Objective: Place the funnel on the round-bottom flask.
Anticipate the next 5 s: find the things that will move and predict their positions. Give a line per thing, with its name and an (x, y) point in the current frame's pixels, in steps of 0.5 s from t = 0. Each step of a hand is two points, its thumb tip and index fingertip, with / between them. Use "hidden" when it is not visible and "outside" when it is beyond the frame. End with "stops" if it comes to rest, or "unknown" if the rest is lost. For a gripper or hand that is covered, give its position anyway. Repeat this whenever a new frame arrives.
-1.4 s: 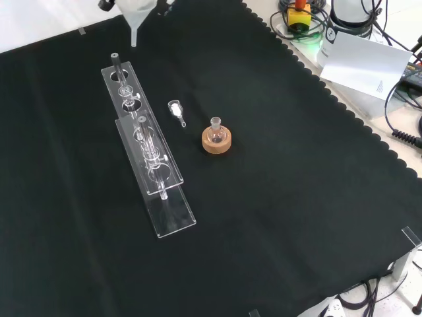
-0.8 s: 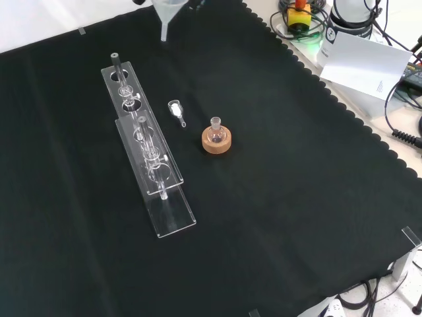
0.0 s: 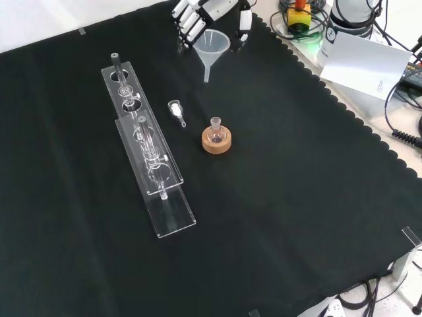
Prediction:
translucent plastic funnel: (210, 49) (220, 60) (225, 68) (227, 75) (227, 80) (224, 87) (222, 90) (220, 91) (219, 92) stops
white five-fingered robot hand: (233, 49)/(189, 47) (243, 58)/(198, 60) (248, 65)/(203, 68) (249, 73)/(204, 78) (250, 77)/(204, 84) (246, 83)/(201, 91) (243, 86)/(199, 94) (242, 88)/(198, 96) (241, 89)/(197, 97) stops

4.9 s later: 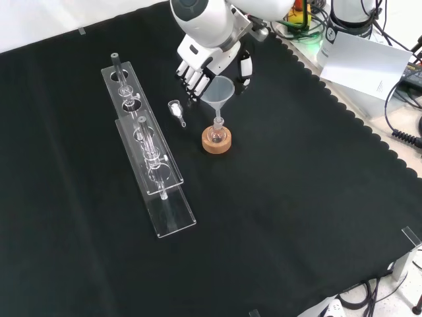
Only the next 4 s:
translucent plastic funnel: (217, 93) (217, 94) (218, 96) (217, 98) (217, 104) (218, 109) stops
white five-fingered robot hand: (238, 91)/(194, 99) (238, 92)/(195, 100) (238, 93)/(195, 101) (238, 95)/(195, 104) (239, 97)/(192, 108) (240, 97)/(187, 109) (239, 93)/(185, 105) (237, 86)/(182, 95) (235, 81)/(179, 87)

